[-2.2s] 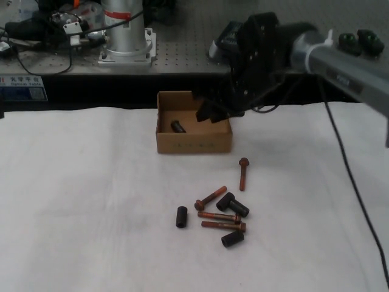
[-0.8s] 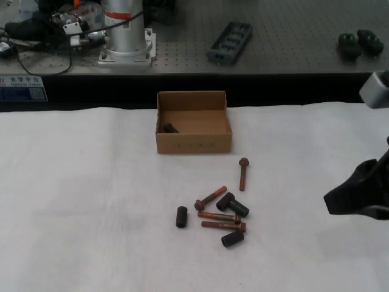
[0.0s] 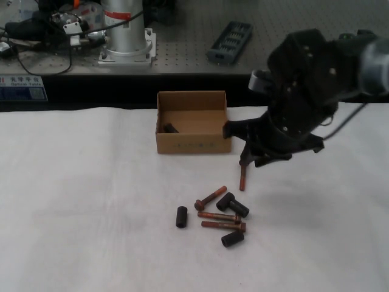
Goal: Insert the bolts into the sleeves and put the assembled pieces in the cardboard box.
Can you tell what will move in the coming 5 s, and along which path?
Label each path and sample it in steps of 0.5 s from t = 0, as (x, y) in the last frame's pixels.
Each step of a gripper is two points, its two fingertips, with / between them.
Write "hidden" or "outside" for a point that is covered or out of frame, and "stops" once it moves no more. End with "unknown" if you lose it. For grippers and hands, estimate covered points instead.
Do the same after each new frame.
rusty bolt: (243, 173) (243, 173) (244, 175) (245, 177) (246, 178) (308, 203) (356, 217) (384, 216) (386, 221) (385, 218) (383, 215)
robot's left gripper: outside outside outside outside outside (9, 118)/(32, 118) (127, 148)/(146, 144) (174, 223)/(191, 220) (183, 210)/(200, 209) (181, 210)/(197, 212) (185, 214)/(200, 215)
robot's right gripper: (246, 163)/(258, 165) (241, 163)/(252, 165) (240, 169)/(251, 170) (239, 173)/(250, 175) (242, 174)/(245, 175) (283, 187)/(286, 186) (358, 211)/(362, 211) outside (388, 217)/outside (386, 213)/outside (386, 212)/outside

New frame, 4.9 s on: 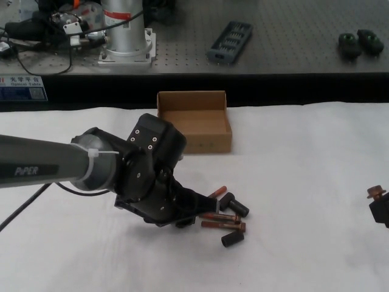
rusty bolt: (385, 217) (378, 207) (371, 197) (308, 159) (256, 109) (232, 100) (224, 94) (223, 91) (222, 91) (222, 87) (222, 82)
black sleeve: (182, 217) (189, 214) (197, 210) (201, 201) (205, 171) (208, 155) (210, 149) (209, 148) (209, 146) (211, 141) (211, 138)
robot's left gripper: (184, 215)/(200, 216) (188, 219)/(197, 220) (197, 230)/(206, 230) (219, 187)/(227, 190) (196, 170)/(202, 172) (205, 161)/(210, 163) (207, 145)/(212, 145) (207, 144)/(211, 144) (207, 144)/(211, 144) (208, 136)/(212, 136) (208, 134)/(212, 134)
robot's right gripper: (386, 212)/outside (386, 212)/outside (378, 196)/(382, 195) (308, 158)/(311, 158) (259, 97)/(260, 99) (223, 87)/(225, 89) (220, 80)/(222, 82) (219, 75)/(221, 77) (217, 76)/(219, 78) (217, 72)/(218, 75) (216, 68)/(217, 71)

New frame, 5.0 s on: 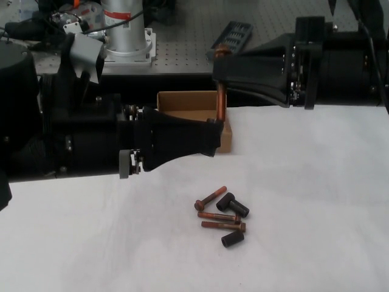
rusty bolt: (222, 82) (222, 86) (222, 90) (222, 93) (222, 99) (221, 100) (222, 97) (213, 105) (208, 107) (204, 108) (201, 108)
black sleeve: (211, 138) (214, 132) (216, 125) (219, 120) (221, 119) (220, 119) (219, 117) (215, 98) (211, 96) (207, 99) (203, 102)
robot's left gripper: (208, 134)/(212, 134) (219, 129)/(223, 129) (215, 118)/(220, 117) (211, 112)/(217, 111) (213, 112)/(219, 110) (214, 110)/(220, 110) (214, 103)/(220, 104) (213, 93)/(219, 96) (200, 81)/(206, 83) (191, 95)/(197, 95) (205, 100)/(211, 99)
robot's right gripper: (216, 68)/(217, 71) (215, 69)/(217, 72) (218, 72)/(220, 75) (217, 84)/(219, 87) (216, 89)/(217, 91) (214, 81)/(219, 93) (215, 85)/(221, 93) (215, 100)/(222, 99) (239, 137)/(247, 135) (330, 175)/(332, 175) (343, 175)/(344, 175)

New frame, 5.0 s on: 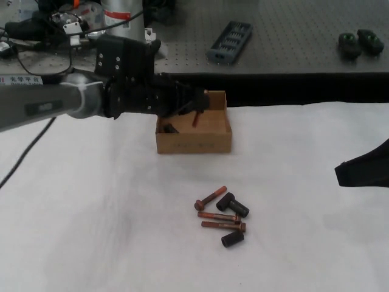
rusty bolt: (201, 108) (184, 114) (207, 130) (218, 130) (218, 130) (218, 130) (218, 130) (218, 130) hidden hidden (218, 130)
black sleeve: (203, 102) (185, 108) (207, 126) (219, 127) (219, 127) (219, 127) (219, 127) (219, 127) hidden hidden (219, 127)
bolt with black sleeve: (173, 131) (173, 131) (172, 131) (176, 130) (184, 129) (193, 128) (202, 128) (210, 128) hidden hidden (210, 128)
robot's left gripper: (205, 100)/(211, 99) (190, 105)/(195, 104) (190, 104)/(201, 101) (189, 89)/(189, 89) (140, 154)/(140, 154) (90, 228)/(91, 228) (74, 215)/(74, 215) (75, 209)/(76, 209) (78, 194)/(78, 194) (81, 198)/(81, 198) (80, 197)/(81, 197)
robot's right gripper: (343, 175)/(344, 175) (343, 175)/(344, 175) (343, 175)/(344, 175) (343, 175)/(344, 175) (344, 175)/(345, 175) (344, 176)/(345, 176) (349, 189)/(350, 189) (252, 176)/(263, 168) (236, 196)/(247, 189) (231, 207)/(241, 198) (231, 207)/(241, 199)

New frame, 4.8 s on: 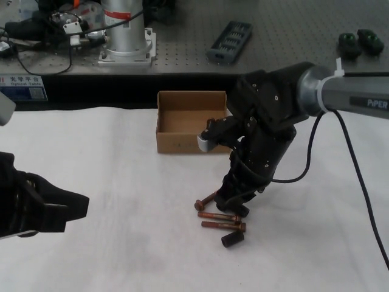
black sleeve: (239, 208) (239, 208) (236, 208) (245, 196) (291, 208) (357, 238) (383, 237) (383, 238) (382, 246) stops
robot's left gripper: (80, 197)/(81, 197) (80, 197)/(81, 197) (80, 197)/(80, 197) (80, 197)/(80, 197) (98, 186)/(99, 186) (149, 201)/(163, 206) (201, 158)/(210, 169) (211, 172)/(219, 183) (215, 182)/(223, 195) (212, 182)/(219, 195) (213, 186)/(220, 199)
robot's right gripper: (231, 207)/(241, 198) (233, 215)/(243, 206) (236, 218)/(244, 211) (252, 218)/(257, 215) (288, 208)/(293, 204) (353, 243)/(358, 237) outside outside outside stops

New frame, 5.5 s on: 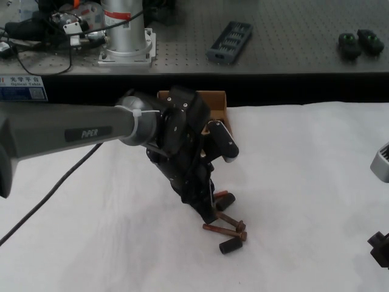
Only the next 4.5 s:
black sleeve: (381, 245) (375, 232) (369, 220) (364, 209) (364, 209) (374, 231) (379, 242) (382, 248) (385, 254) (385, 254)
rusty bolt: (210, 198) (189, 214) (168, 230) (150, 249) (149, 254) (150, 254) stops
robot's left gripper: (213, 196)/(216, 200) (191, 169)/(192, 174) (178, 194)/(174, 198) (162, 239)/(156, 241) (171, 245)/(153, 253) (183, 217)/(163, 238) (146, 225)/(171, 224) (147, 244)/(170, 233) (154, 250)/(173, 238) (155, 253)/(169, 244)
robot's right gripper: (388, 260)/outside (388, 259)/outside (383, 250)/(387, 243) (368, 220)/(372, 213) (368, 219)/(372, 212) (378, 240)/(382, 233) outside stops

